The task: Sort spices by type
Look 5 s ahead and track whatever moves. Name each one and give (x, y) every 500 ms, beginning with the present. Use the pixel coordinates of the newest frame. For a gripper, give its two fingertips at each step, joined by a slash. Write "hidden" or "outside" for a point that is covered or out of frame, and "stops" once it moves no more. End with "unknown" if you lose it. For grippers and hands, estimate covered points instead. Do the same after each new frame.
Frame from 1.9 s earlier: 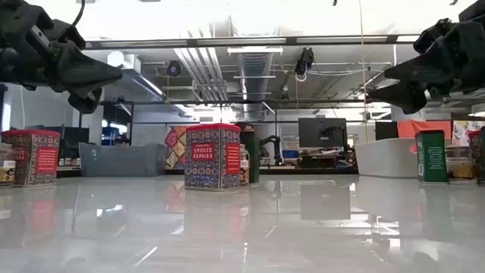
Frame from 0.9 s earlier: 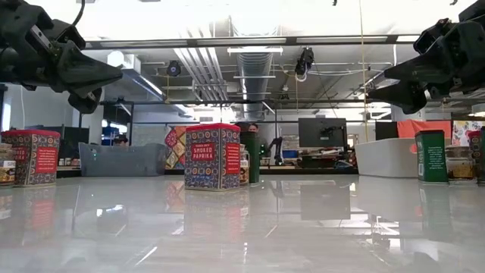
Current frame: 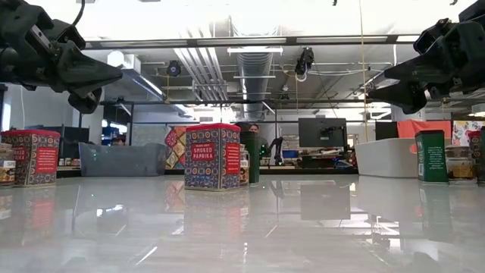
green spice tin: (245, 158) (245, 158) (245, 158) (245, 158) (245, 158) (245, 158) (245, 158) (245, 158) (245, 158) (257, 126) (344, 96)
robot's right gripper: (385, 90)/(371, 107) (381, 77)/(368, 98) (361, 29)/(351, 56) (286, 60)/(288, 79) (250, 98)/(256, 109) (236, 123)/(244, 130) (231, 135)/(242, 141) (231, 140)/(239, 143) (232, 144)/(237, 145) (244, 111)/(248, 114) (345, 79)/(352, 78)

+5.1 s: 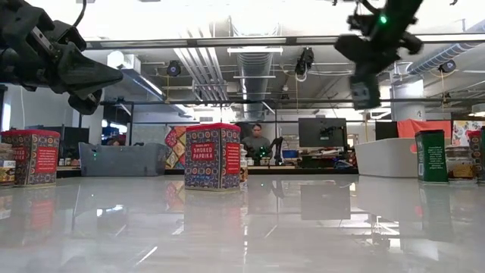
robot's right gripper: (359, 84)/(367, 82) (385, 127)/(395, 125) (384, 146)/(394, 145) (383, 149)/(395, 149) (387, 150)/(399, 150) (382, 145)/(397, 146) (389, 123)/(412, 121) (379, 92)/(410, 97) (388, 106)/(433, 108) (411, 135)/(454, 131) (407, 145)/(438, 144)

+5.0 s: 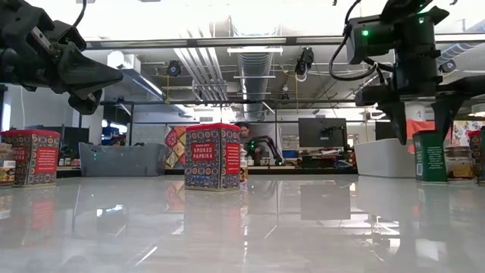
green spice tin: (430, 156) (429, 156) (398, 115) (405, 109) (416, 136) (411, 150) (409, 155) stops
robot's right gripper: (407, 145)/(438, 144) (418, 147)/(434, 146) (390, 103)/(402, 103) (405, 100)/(415, 97) (411, 133)/(421, 130) (403, 139)/(413, 138) (403, 145)/(414, 143) (402, 145)/(415, 143) (399, 143)/(413, 140) (416, 126)/(429, 122) (425, 141)/(432, 138)

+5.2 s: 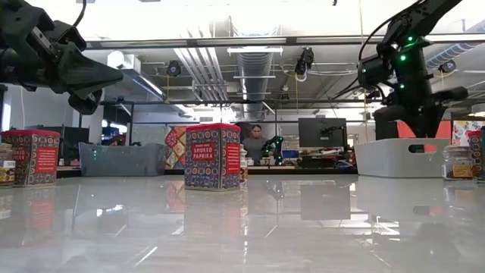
green spice tin: (483, 155) (483, 155) (483, 155) (483, 155) (483, 155) (483, 155) (483, 155) (482, 155) (476, 154) (467, 155) (455, 146)
robot's right gripper: (425, 142)/(430, 140) (425, 141)/(430, 139) (406, 98)/(416, 97) (431, 70)/(440, 72) (461, 101)/(477, 100) outside (478, 141)/outside (468, 152)/outside (460, 153)/(483, 149) (453, 152)/outside (455, 142)/(479, 139)

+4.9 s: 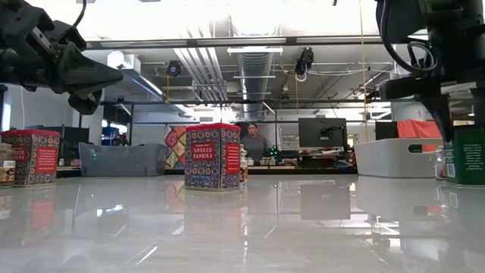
green spice tin: (467, 155) (407, 108) (399, 98) (425, 113) (424, 128) (424, 141) (425, 147) (424, 149) (424, 149) (424, 155) (424, 155)
robot's right gripper: (454, 142)/(480, 139) (424, 106)/(444, 106) (391, 81)/(403, 78) (420, 106)/(432, 101) (422, 121)/(433, 116) (422, 132)/(434, 129) (421, 137)/(432, 134) (418, 137)/(430, 134) (416, 137)/(430, 134) (410, 132)/(426, 128) (440, 122)/(452, 118)

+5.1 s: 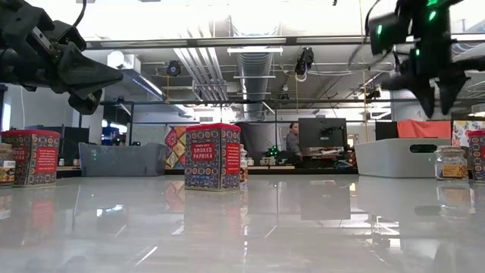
green spice tin: hidden hidden hidden hidden hidden hidden hidden hidden hidden (428, 86) (378, 133)
robot's right gripper: (431, 116)/(442, 113) (399, 71)/(426, 79) outside outside outside outside outside outside outside (443, 69)/(439, 78) (382, 130)/(372, 131)

